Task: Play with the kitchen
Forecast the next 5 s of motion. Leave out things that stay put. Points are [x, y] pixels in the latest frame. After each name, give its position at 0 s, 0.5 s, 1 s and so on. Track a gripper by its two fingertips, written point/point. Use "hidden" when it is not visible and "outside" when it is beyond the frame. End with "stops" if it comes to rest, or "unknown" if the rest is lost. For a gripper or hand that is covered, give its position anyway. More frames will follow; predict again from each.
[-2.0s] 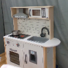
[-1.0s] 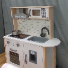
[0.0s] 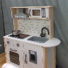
gripper: outside/[1, 44] outside/[2, 39] outside/[4, 33] [1, 28]/[6, 29] [5, 24]/[9, 25] [8, 23]/[13, 24] [11, 21]/[16, 22] [14, 19]/[19, 20] [15, 16]/[20, 17] [16, 15]/[21, 15] [19, 15]/[24, 16]

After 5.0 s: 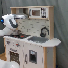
gripper: [19, 15]/[24, 16] [24, 16]/[29, 17] [26, 15]/[31, 15] [27, 15]/[32, 15] [28, 15]/[32, 16] [28, 14]/[33, 15] [28, 15]/[33, 15] [31, 15]/[31, 15] [29, 14]/[34, 15] [26, 14]/[30, 15] [28, 14]/[32, 14]

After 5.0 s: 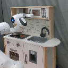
white toy microwave door: [38, 13] [38, 13] [38, 13] [38, 13] [37, 13] stops
gripper: [28, 14]/[32, 14] [29, 14]/[31, 14] [29, 14]/[29, 14] [28, 14]/[28, 14] [28, 15]/[28, 15] [27, 15]/[27, 15] [25, 15]/[30, 16] [23, 13]/[28, 14] [19, 11]/[25, 12] [16, 10]/[22, 11] [14, 10]/[19, 11]

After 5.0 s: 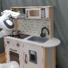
gripper: [14, 10]/[19, 11] [13, 11]/[18, 12] [12, 11]/[18, 13] [12, 11]/[17, 13] [11, 11]/[17, 14] [11, 11]/[16, 14] [11, 10]/[16, 15] [11, 11]/[16, 16] [11, 12]/[15, 17] [11, 13]/[15, 18] [12, 13]/[15, 19]

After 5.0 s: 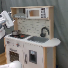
gripper: [12, 13]/[15, 19] [13, 12]/[16, 18] [17, 12]/[19, 18] [20, 11]/[22, 17] [22, 10]/[25, 16] [23, 11]/[26, 17] [22, 10]/[24, 17] [22, 12]/[23, 15] [24, 14]/[24, 14] [29, 13]/[29, 13] [31, 13]/[31, 13]

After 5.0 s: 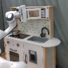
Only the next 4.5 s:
white toy microwave door: [37, 13] [37, 14] [37, 14] [38, 14] [39, 14] stops
gripper: [31, 13]/[31, 13] [31, 15]/[31, 15] [31, 17]/[31, 17] [32, 17]/[32, 17] [32, 16]/[32, 17] [31, 13]/[32, 20] [28, 12]/[28, 20] [22, 13]/[23, 20] [17, 14]/[18, 21] [11, 16]/[13, 23]

